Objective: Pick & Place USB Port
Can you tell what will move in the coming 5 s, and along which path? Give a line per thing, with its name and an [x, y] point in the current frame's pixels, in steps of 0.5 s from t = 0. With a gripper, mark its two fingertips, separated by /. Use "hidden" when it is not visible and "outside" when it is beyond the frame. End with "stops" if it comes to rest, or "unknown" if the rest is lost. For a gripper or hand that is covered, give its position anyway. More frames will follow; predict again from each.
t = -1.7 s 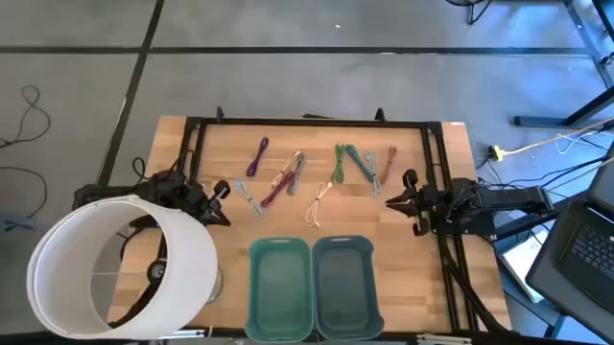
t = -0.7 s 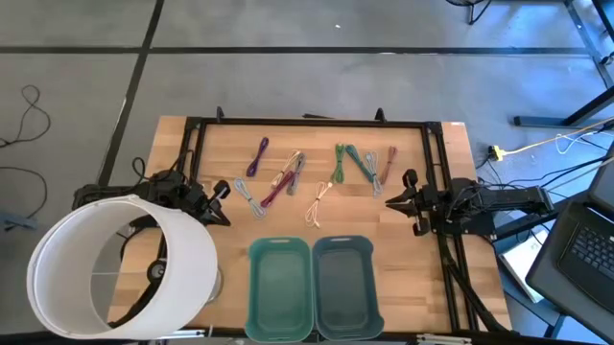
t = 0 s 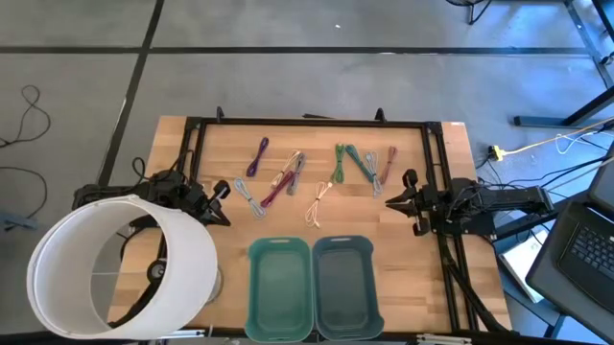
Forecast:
robot's left gripper: [230, 225]/[230, 226] [238, 206]/[238, 206] [233, 186]/[233, 186] [243, 168]/[243, 168] [248, 160]/[249, 160] [248, 145]/[249, 146] [256, 144]/[256, 145] [237, 170]/[237, 170] [235, 190]/[235, 190] [238, 199]/[239, 201] [259, 193]/[261, 204]
robot's right gripper: [386, 205]/[386, 202] [386, 205]/[386, 202] [387, 204]/[387, 201] [390, 195]/[390, 192] [397, 178]/[397, 176] [395, 184]/[394, 182] [396, 181]/[396, 179] [391, 180]/[391, 178] [387, 191]/[387, 189] stops

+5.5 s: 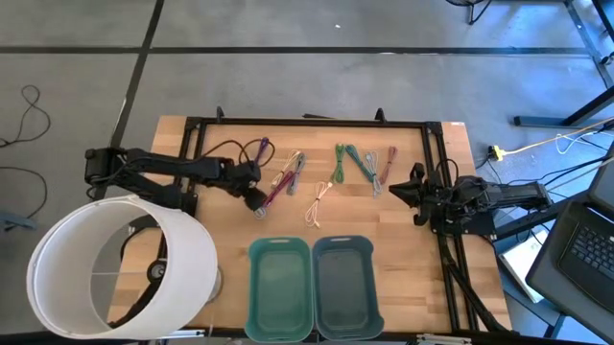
light blue coiled cable: [249, 198] [249, 199] [248, 199] [257, 193] [273, 182] [288, 177] [295, 199] [290, 237] [285, 253] [284, 264] [283, 265]
robot's left gripper: [249, 191]/[256, 197] [238, 195]/[249, 198] [239, 195]/[250, 197] [243, 187]/[243, 188] [255, 170]/[255, 171] [289, 185]/[289, 185] [302, 201]/[302, 202] [291, 237]/[291, 237] [285, 259]/[285, 259] [284, 268]/[284, 269] [285, 258]/[285, 258]
robot's right gripper: [390, 190]/[390, 187] [388, 193]/[388, 190] [388, 193]/[388, 190] [388, 193]/[388, 190] [388, 189]/[388, 187] [388, 189]/[388, 186] [389, 185]/[390, 182] [389, 186]/[389, 183] [389, 185]/[389, 183] [390, 181]/[391, 178] [392, 175]/[393, 172]

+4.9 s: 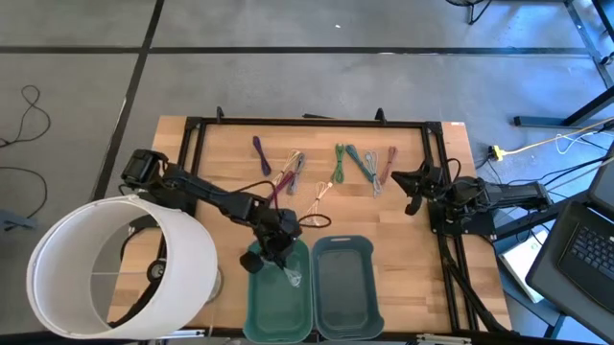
light blue coiled cable: [282, 268] [288, 253] [284, 262] stops
green plastic bin: [278, 289] [275, 267] stops
robot's left gripper: [283, 267]/[283, 267] [289, 248]/[288, 249] [298, 247]/[293, 255] [296, 185]/[296, 185] [306, 164]/[306, 164] [307, 133]/[307, 133] [281, 133]/[281, 133] [286, 150]/[287, 151] [278, 152]/[286, 157] [282, 166]/[290, 172] [283, 164]/[291, 169]
robot's right gripper: [392, 175]/[393, 172] [391, 176]/[392, 173] [391, 177]/[392, 175] [389, 182]/[390, 180] [400, 172]/[401, 169] [438, 132]/[439, 129] [424, 118]/[426, 116] [422, 114]/[424, 112] stops

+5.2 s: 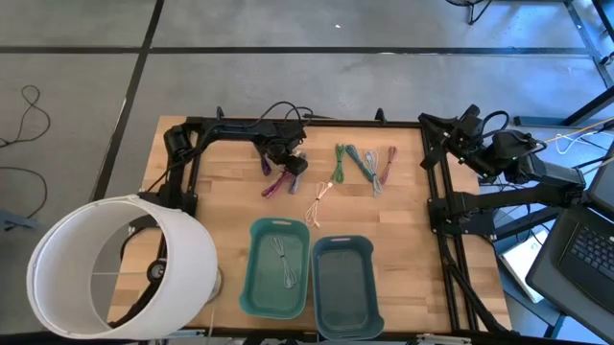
robot's left gripper: [285, 163]/[291, 168] [290, 167]/[296, 172] [291, 163]/[300, 169] [292, 164]/[301, 171] [296, 168]/[299, 171] [293, 158]/[294, 158] [289, 149]/[290, 149] [288, 163]/[296, 170] [284, 167]/[292, 175] [282, 162]/[290, 170] [280, 167]/[287, 174]
robot's right gripper: [419, 117]/[421, 115] [418, 118]/[420, 115] [418, 118]/[420, 115] [418, 118]/[420, 115] [418, 118]/[420, 115] [417, 119]/[419, 117] [417, 119]/[419, 117] [409, 134]/[410, 131] [407, 141]/[408, 138] stops

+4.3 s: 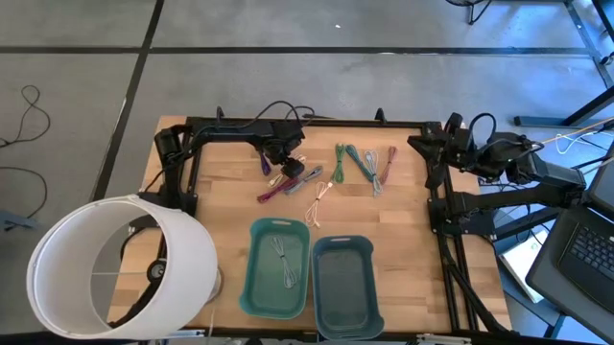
cream coiled cable: [287, 171] hidden hidden hidden [300, 217] [293, 235] [286, 254] [289, 261] [292, 268] stops
robot's left gripper: [282, 163]/[290, 170] [281, 166]/[288, 174] [285, 171]/[286, 171] [298, 149]/[298, 149] [298, 213]/[298, 213] [280, 249]/[280, 249] [280, 247]/[280, 247] [286, 259]/[286, 259] [290, 263]/[289, 264] [290, 259]/[284, 264] [305, 197]/[304, 199]
robot's right gripper: [407, 141]/[409, 138] [407, 141]/[409, 138] [407, 141]/[409, 138] [407, 141]/[409, 138] [408, 141]/[409, 138] [410, 140]/[411, 137] [411, 140]/[413, 136] [416, 141]/[418, 138] stops

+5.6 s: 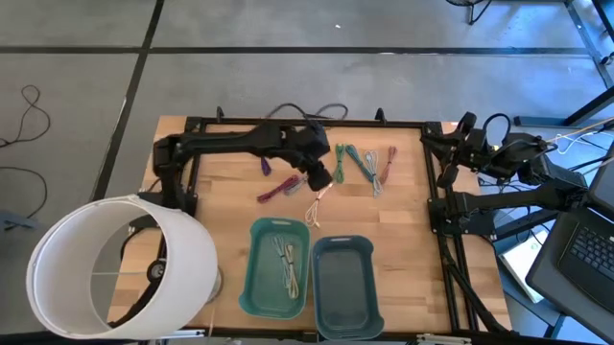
white coiled cable: [317, 204] [317, 204] [317, 204] [317, 204] [317, 200] [316, 188] [296, 199] [286, 227] [284, 262] [285, 271] [286, 268]
robot's left gripper: [323, 173]/[323, 174] [319, 181]/[326, 188] [314, 186]/[323, 194] [312, 200]/[321, 207] [317, 194]/[319, 196] [325, 177]/[325, 178] [294, 195]/[294, 196] [274, 222]/[274, 222] [280, 253]/[280, 253] [280, 255]/[280, 255] [283, 259]/[283, 259]
robot's right gripper: [420, 139]/[421, 136] [419, 142]/[420, 139] [419, 142]/[420, 139] [419, 142]/[420, 139] [419, 142]/[420, 139] [430, 135]/[431, 131] [439, 129]/[440, 126] stops

